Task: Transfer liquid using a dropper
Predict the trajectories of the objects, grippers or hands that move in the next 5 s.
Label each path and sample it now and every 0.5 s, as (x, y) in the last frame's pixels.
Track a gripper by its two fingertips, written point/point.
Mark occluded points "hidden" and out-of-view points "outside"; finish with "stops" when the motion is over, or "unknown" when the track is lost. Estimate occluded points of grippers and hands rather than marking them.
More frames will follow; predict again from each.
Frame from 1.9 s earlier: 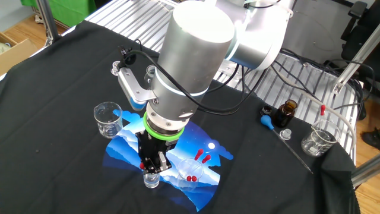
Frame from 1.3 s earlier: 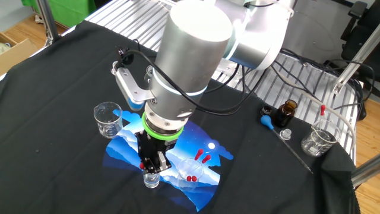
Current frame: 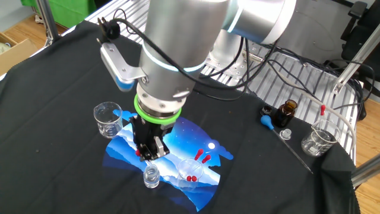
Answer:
glass dropper with red bulb: (144, 160) (142, 152) (139, 144) (133, 136) (126, 127) stops
gripper: (142, 158)/(141, 156) (141, 151)/(139, 148) (137, 141)/(136, 139) (131, 133)/(129, 131) (125, 124)/(123, 122) stops

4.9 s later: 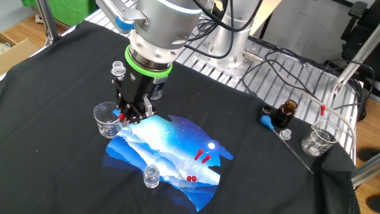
glass dropper with red bulb: (126, 127) (123, 120) (115, 109) (108, 101) (106, 101) (107, 106) (108, 111) (110, 114) stops
gripper: (124, 124)/(123, 122) (120, 115)/(118, 113) (111, 102)/(109, 100) (104, 96)/(102, 94) (103, 97)/(102, 96) (105, 104)/(103, 102) (106, 109)/(104, 107) (107, 111)/(105, 109) (108, 112)/(107, 111) stops

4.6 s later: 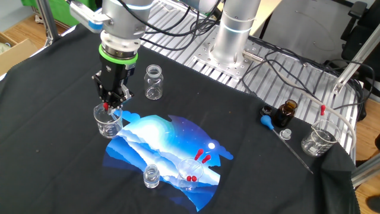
glass dropper with red bulb: (112, 115) (112, 116) (112, 116) (113, 116) (113, 116) (111, 117) (104, 115) stops

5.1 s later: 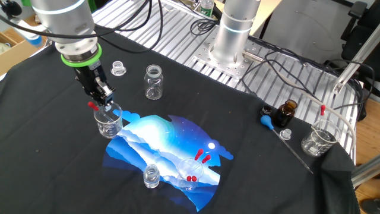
gripper: (106, 108)/(102, 105) (105, 108)/(101, 105) (105, 107)/(101, 104) (104, 107)/(102, 106) (104, 105)/(104, 105) (103, 106)/(103, 106) (103, 106)/(103, 106) (104, 105)/(104, 105) (100, 110)/(98, 105) (100, 109)/(98, 105) (94, 113)/(92, 109)

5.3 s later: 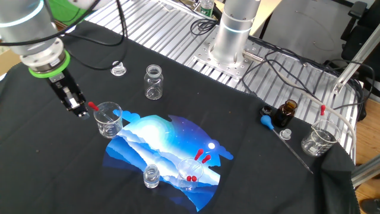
gripper: (85, 116)/(83, 112) (82, 117)/(79, 112) (78, 117)/(77, 116) (78, 115)/(78, 115) (79, 115)/(79, 115) (78, 117)/(77, 115) (81, 111)/(79, 106) (81, 107)/(79, 103) (83, 106)/(81, 102) (85, 106)/(84, 102) (87, 107)/(86, 102)

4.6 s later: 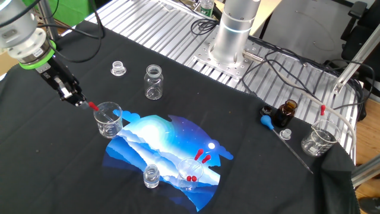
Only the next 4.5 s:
gripper: (86, 106)/(85, 102) (88, 107)/(86, 103) (90, 107)/(89, 103) (89, 108)/(88, 104) (91, 107)/(90, 103) (91, 107)/(90, 103) (93, 107)/(91, 103) (93, 105)/(92, 104) (93, 104)/(93, 104) (93, 101)/(93, 100)

